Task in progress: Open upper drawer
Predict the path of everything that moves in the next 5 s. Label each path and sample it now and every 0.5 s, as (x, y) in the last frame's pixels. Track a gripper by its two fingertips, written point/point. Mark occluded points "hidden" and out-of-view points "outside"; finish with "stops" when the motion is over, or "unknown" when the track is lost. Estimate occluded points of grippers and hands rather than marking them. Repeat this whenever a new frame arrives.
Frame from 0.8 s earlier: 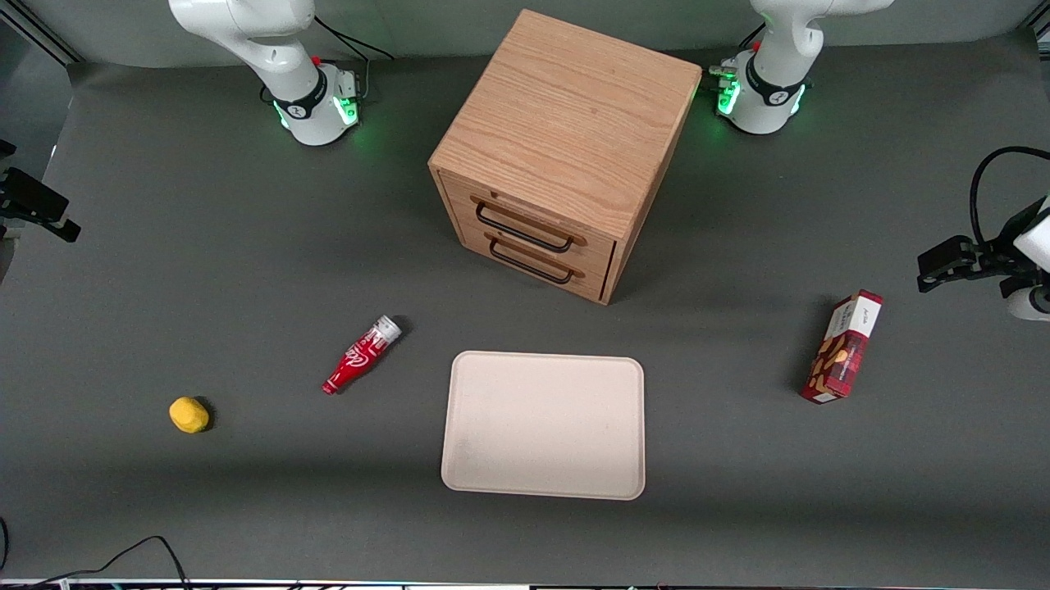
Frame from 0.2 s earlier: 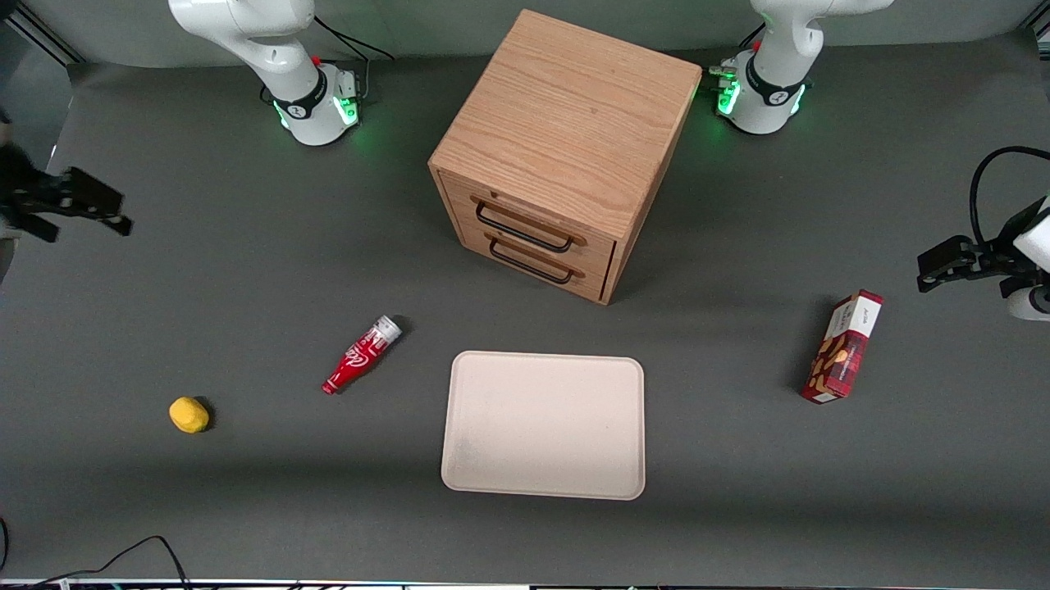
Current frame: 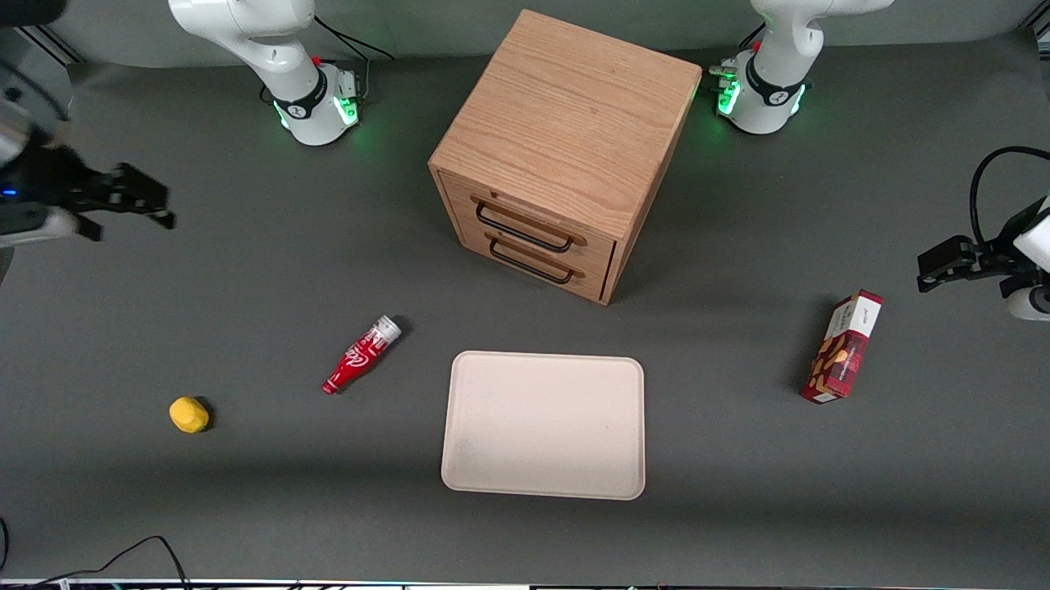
upper wooden drawer with black handle: (558, 159) (558, 159) (558, 159) (558, 159) (558, 159) (558, 159) (557, 160) (554, 166) (546, 183) (534, 206) (523, 228)
gripper: (105, 235)/(172, 224) (294, 227)/(348, 196) (406, 246)/(450, 209) (469, 255)/(507, 217) (490, 254)/(526, 217) (492, 255)/(528, 219) (487, 262)/(522, 227) (482, 269)/(516, 233) (463, 290)/(499, 253) (441, 315)/(479, 277) (437, 340)/(476, 302)

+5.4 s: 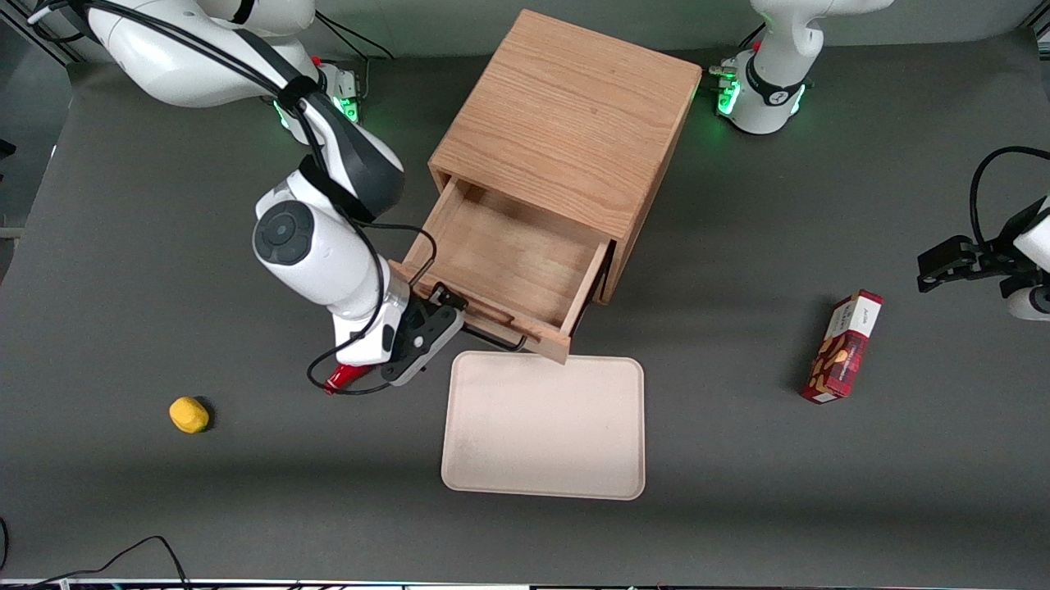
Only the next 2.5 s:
upper wooden drawer with black handle: (514, 246) (498, 274) stops
gripper: (424, 366)/(463, 327) (404, 395)/(443, 354) (396, 404)/(435, 362) (383, 379)/(430, 347) (271, 305)/(333, 285) (84, 241)/(152, 243)

